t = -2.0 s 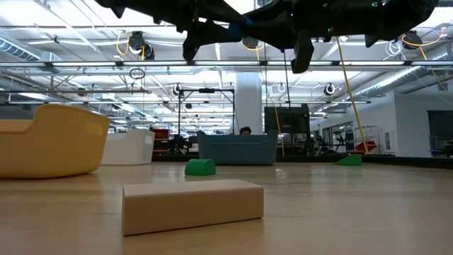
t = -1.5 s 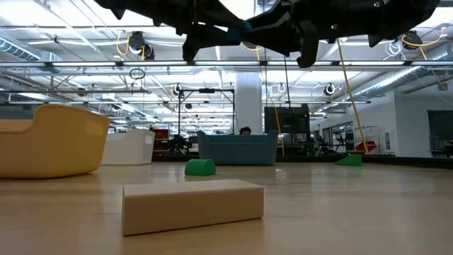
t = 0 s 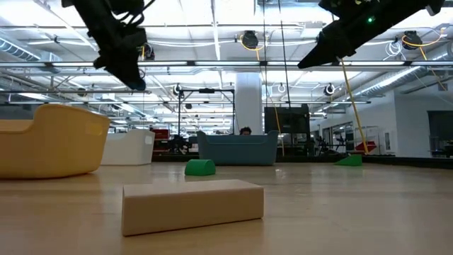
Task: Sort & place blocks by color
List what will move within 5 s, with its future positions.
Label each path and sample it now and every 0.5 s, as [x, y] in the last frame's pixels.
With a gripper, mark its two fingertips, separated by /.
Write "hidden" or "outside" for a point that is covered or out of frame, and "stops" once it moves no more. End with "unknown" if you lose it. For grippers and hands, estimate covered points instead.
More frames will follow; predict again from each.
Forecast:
small blue block: [139, 84] [120, 110] hidden hidden hidden hidden hidden hidden hidden hidden hidden
robot's left gripper: [136, 88]/[141, 86] [115, 115]/[120, 114] [105, 120]/[117, 120] [149, 102]/[157, 98] [175, 80]/[179, 71] [193, 114]/[201, 103] [193, 142]/[204, 131] [190, 155]/[209, 140] [191, 170]/[211, 157] [193, 166]/[210, 158] [195, 173]/[214, 164]

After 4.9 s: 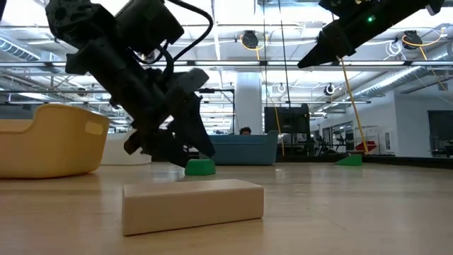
green half-cylinder block: [200, 167] [203, 167] [200, 167] [215, 81] [178, 59] [95, 64] [29, 82] [7, 116] hidden hidden hidden
robot's left gripper: [194, 167]/[212, 156] [201, 177]/[219, 173] [203, 172]/[212, 171] [223, 86]/[230, 76] [201, 58]/[206, 46] [106, 71]/[113, 57] [21, 94]/[32, 89] [5, 112]/[17, 111] [21, 116]/[37, 115] [120, 92]/[129, 76] [178, 33]/[180, 9]
robot's right gripper: [300, 64]/[305, 62] [300, 64]/[305, 62] [300, 64]/[305, 62] [300, 64]/[305, 62] [300, 64]/[305, 62] [300, 64]/[305, 62] [300, 64]/[305, 62] [300, 64]/[305, 62] [300, 64]/[305, 62] [300, 64]/[305, 62] [293, 50]/[300, 50]

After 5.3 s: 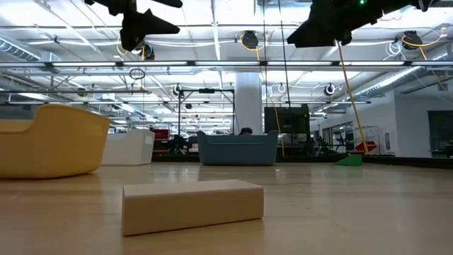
green wedge block: [350, 161] [350, 161] [350, 161] [350, 161] [350, 161] [350, 161] [350, 161] [349, 161] [341, 145] [305, 97] [277, 42]
robot's left gripper: [180, 31]/[182, 8] [180, 32]/[181, 9] [177, 36]/[179, 14] [178, 36]/[179, 14] [176, 39]/[177, 18] [174, 42]/[175, 21] [174, 42]/[175, 22] [174, 42]/[175, 22] [181, 43]/[183, 22] [213, 45]/[216, 28] [219, 33]/[221, 18]
robot's right gripper: [290, 40]/[297, 43] [290, 40]/[299, 45] [291, 41]/[301, 44] [308, 91]/[319, 93] [331, 129]/[343, 131] [342, 150]/[354, 150] [349, 159]/[361, 158] [346, 163]/[354, 162] [343, 152]/[348, 152] [297, 96]/[300, 101] [276, 37]/[273, 46]

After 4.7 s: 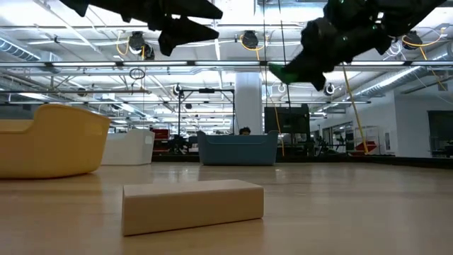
green wedge block: [284, 73] [273, 22] [270, 28] [269, 48] [266, 67] [260, 82] [249, 71] [242, 71] [238, 74] [238, 77] [240, 81]
robot's left gripper: [219, 34]/[222, 16] [220, 29]/[222, 12] [223, 14]/outside [217, 53]/[225, 30] [231, 72]/[240, 51] [240, 73]/[248, 50] [237, 80]/[246, 58] [234, 88]/[244, 67] [239, 77]/[241, 73] stops
robot's right gripper: [283, 72]/[284, 79] [275, 21]/[270, 31] [268, 13]/[262, 19] [268, 64]/[266, 61] [271, 67]/[270, 64] [264, 89]/[262, 85] [252, 71]/[251, 68] [241, 75]/[241, 71] [242, 78]/[242, 73] [242, 83]/[243, 79] [265, 88]/[265, 86]

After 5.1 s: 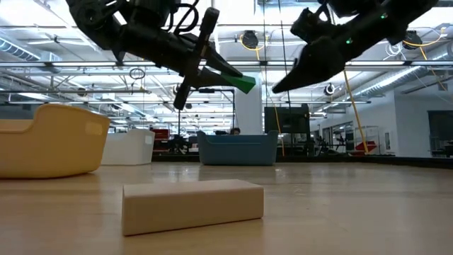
green wedge block: [241, 81] [228, 40] [143, 14] [33, 77] [30, 98] hidden hidden hidden hidden hidden hidden
robot's left gripper: [238, 81]/[241, 77] [239, 38]/[239, 31] [144, 5]/outside [33, 85]/[34, 80] [36, 105]/[41, 99] [47, 109]/[59, 101] [130, 32]/[134, 9] [152, 31]/[155, 11] [156, 35]/[159, 18] [154, 34]/[157, 15] [153, 32]/[155, 13]
robot's right gripper: [275, 89]/[274, 89] [316, 109]/[319, 115] [354, 99]/[355, 113] [406, 86]/[407, 105] [431, 92]/[431, 110] [421, 87]/[425, 106] outside outside outside outside outside

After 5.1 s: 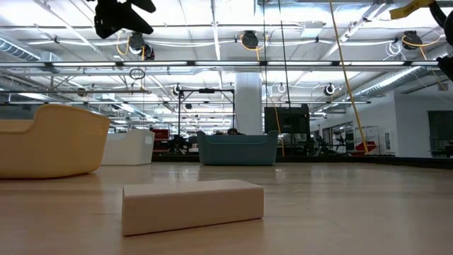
long blue block: hidden hidden hidden hidden [312, 60] [294, 41] [272, 18] [258, 5] [250, 7] [242, 6] [241, 5]
robot's left gripper: [153, 32]/[155, 13] [150, 32]/[151, 13] [150, 33]/[151, 13] [150, 32]/[151, 13] outside [225, 3]/outside [229, 2]/outside [235, 3]/outside [239, 10]/[249, 6] [239, 12]/[249, 7] [243, 13]/[245, 12]
robot's right gripper: outside outside outside outside [341, 72]/[343, 84] outside/[273, 8] [262, 7]/[267, 17] outside/[262, 7] [252, 2]/[255, 12] outside/[245, 6] [239, 3]/[243, 15]

